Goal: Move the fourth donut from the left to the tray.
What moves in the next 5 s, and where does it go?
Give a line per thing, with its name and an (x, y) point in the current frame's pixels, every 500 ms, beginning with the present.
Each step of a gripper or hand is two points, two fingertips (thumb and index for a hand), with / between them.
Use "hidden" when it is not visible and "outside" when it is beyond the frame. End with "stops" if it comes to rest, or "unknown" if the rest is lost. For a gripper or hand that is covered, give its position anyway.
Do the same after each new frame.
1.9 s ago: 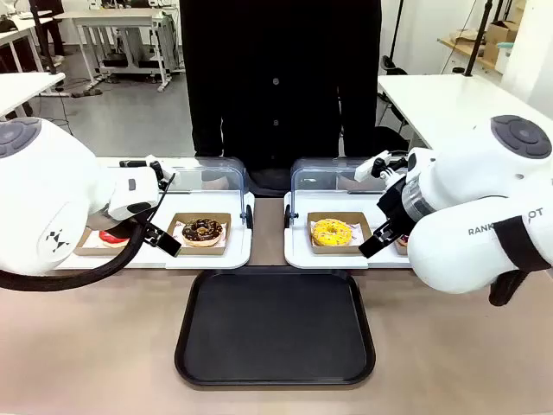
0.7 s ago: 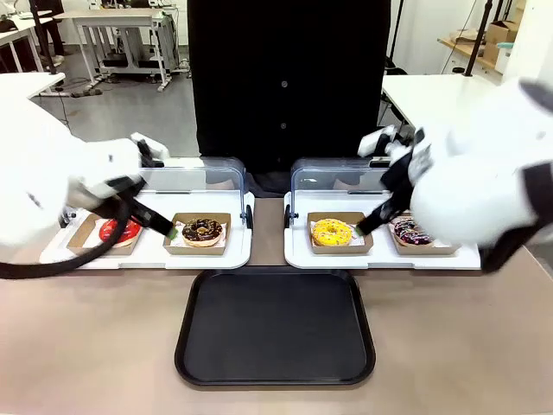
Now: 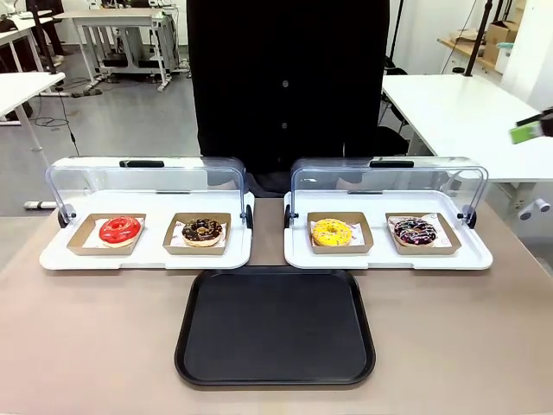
human hand on the right: outside outside outside outside outside outside outside outside (355, 160)/(361, 176) (418, 137)/(422, 163) (427, 139)/(432, 164)
robot's right gripper: (515, 129)/(512, 135) (550, 123)/outside (551, 129)/outside stops

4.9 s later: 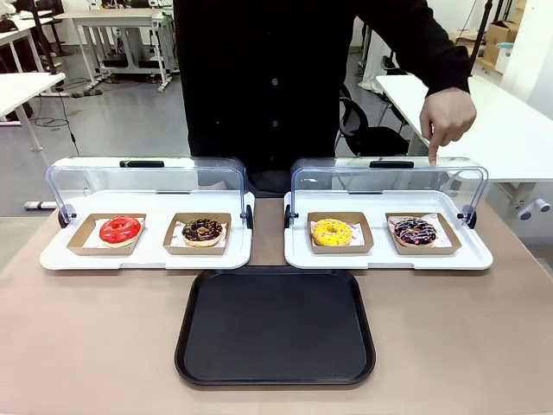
robot's right gripper: (551, 128)/outside (551, 128)/outside (551, 128)/outside (533, 131)/(547, 137) (482, 162)/(492, 185) (468, 197)/(479, 229) (466, 199)/(476, 232) (459, 205)/(468, 238) (448, 214)/(457, 246) (439, 222)/(448, 254) (436, 228)/(445, 259)

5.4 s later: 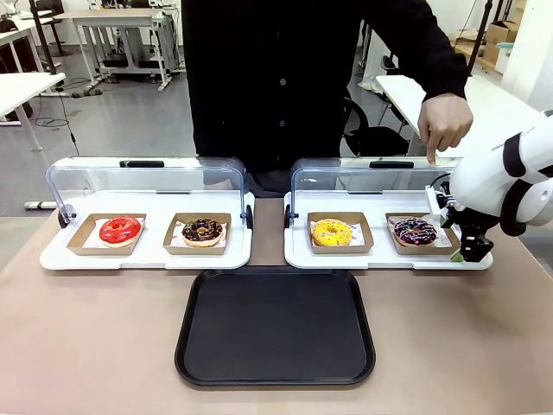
dark drizzled sprinkle donut in cardboard box: (420, 233) (420, 233) (420, 233) (422, 230) (422, 228) (415, 215) (384, 214) (366, 219) (347, 228) (299, 262) (276, 283)
human hand on the right: (425, 143)/(431, 164) (425, 143)/(431, 164) (426, 143)/(431, 164) (339, 150)/(343, 163) outside outside outside outside outside outside outside
robot's right gripper: (436, 233)/(442, 256) (436, 242)/(440, 255) (439, 250)/(441, 253) (440, 250)/(440, 250) (441, 246)/(441, 247) (434, 238)/(434, 239) (398, 238)/(398, 238) (393, 242)/(393, 242) (364, 250)/(364, 251) (314, 288)/(314, 288) (295, 321)/(295, 322)

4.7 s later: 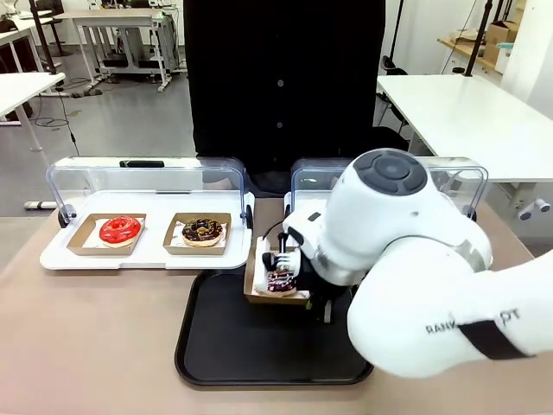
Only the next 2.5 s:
dark drizzled sprinkle donut in cardboard box: (279, 275) (273, 289) (268, 303) (265, 309) stops
robot's right gripper: (304, 302)/(304, 303) (293, 329)/(293, 330) (290, 324)/(291, 353) (287, 306)/(289, 349) (291, 281)/(289, 330) (293, 278)/(292, 328)

